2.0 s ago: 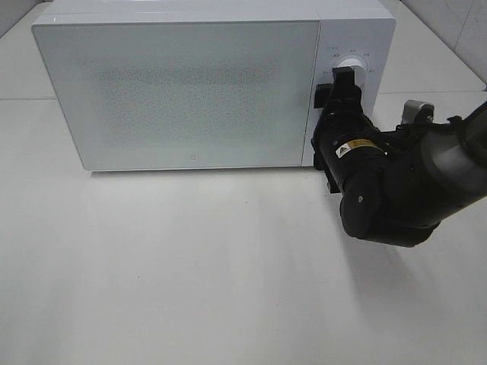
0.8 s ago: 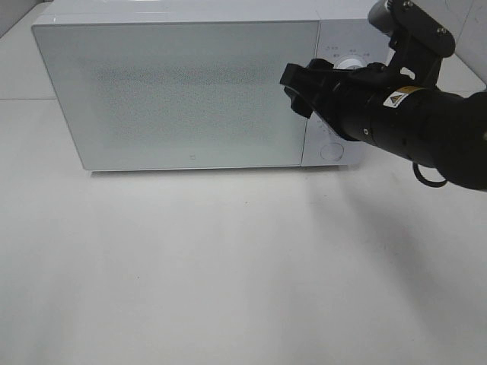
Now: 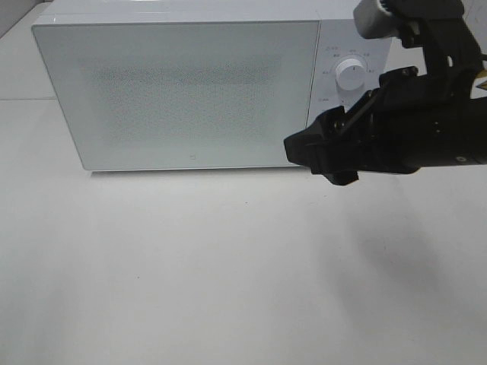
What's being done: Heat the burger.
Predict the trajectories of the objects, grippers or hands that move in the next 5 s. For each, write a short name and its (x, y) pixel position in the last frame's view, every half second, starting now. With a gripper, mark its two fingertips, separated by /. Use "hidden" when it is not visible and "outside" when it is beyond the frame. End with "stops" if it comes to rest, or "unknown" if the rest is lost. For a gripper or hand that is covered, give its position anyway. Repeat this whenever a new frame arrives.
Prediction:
black robot gripper: (293, 151)/(340, 173) (387, 196)/(440, 212) outside outside outside outside outside outside outside outside outside

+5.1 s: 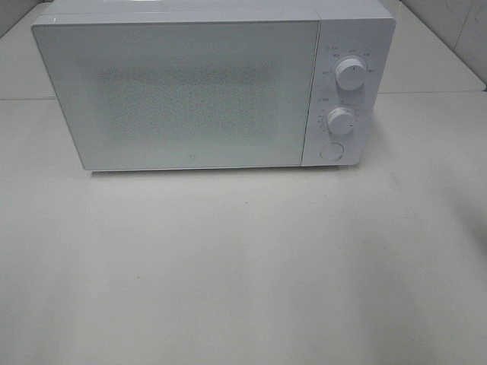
black robot gripper: outside (451, 138)/(452, 144) (398, 177)/(399, 184) (365, 166)/(366, 172) (338, 156)/(339, 162) (337, 153)/(337, 159) (335, 151)/(336, 157) (334, 149)/(334, 156) stops

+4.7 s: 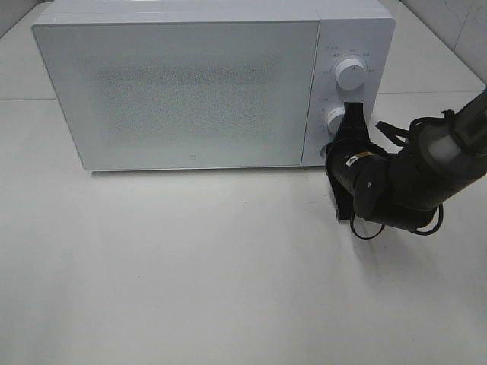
white microwave door: (183, 94) (183, 95) (177, 106) (146, 151) (112, 170) (103, 173) stops
black robot gripper: (331, 149)/(331, 155) (330, 149)/(330, 155) (330, 148)/(330, 154) (329, 148)/(329, 154) (329, 148)/(329, 154) (332, 148)/(332, 154) (323, 150)/(324, 156) (314, 150)/(316, 156) (322, 148)/(325, 154) (332, 143)/(345, 154) (339, 141)/(354, 134)

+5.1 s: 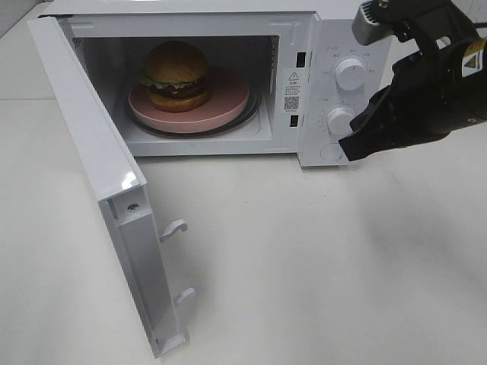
black robot gripper: (341, 141)/(354, 128) (351, 124)/(353, 113) (348, 155)/(353, 93) (306, 160)/(310, 95) (265, 166)/(268, 97) (235, 155)/(238, 92) (211, 147)/(214, 87) (197, 145)/(200, 88) (199, 147)/(201, 94) (199, 145)/(202, 99) (198, 129)/(199, 119)

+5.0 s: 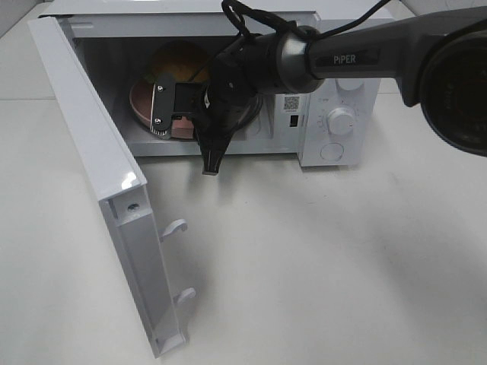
burger: (180, 76) (202, 75) (199, 81) (199, 94) (198, 108) (198, 122) (252, 137) (314, 142) (395, 144) (475, 167) (485, 137)
pink plate: (190, 101) (206, 100) (205, 106) (206, 122) (208, 138) (209, 154) (266, 176) (330, 188) (411, 198) (485, 215) (485, 177)
black robot gripper: (198, 129)/(199, 119) (204, 129)/(205, 120) (212, 135)/(212, 125) (221, 151)/(221, 142) (230, 168)/(230, 158) (238, 185)/(239, 175) (307, 208)/(308, 197) (382, 222)/(383, 211) (470, 235)/(472, 224) (485, 252)/(485, 241) outside

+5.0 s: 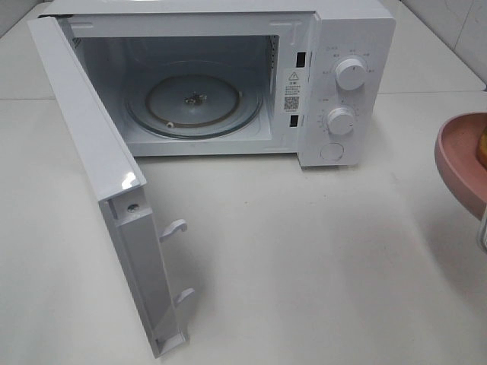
pink plate: (485, 177) hidden hidden hidden hidden (485, 259) stops
black robot gripper: outside (485, 268)/(485, 257) (485, 269)/(485, 258) (485, 268)/(485, 255) (476, 267)/(485, 244) (444, 242)/(479, 214) outside outside outside outside outside

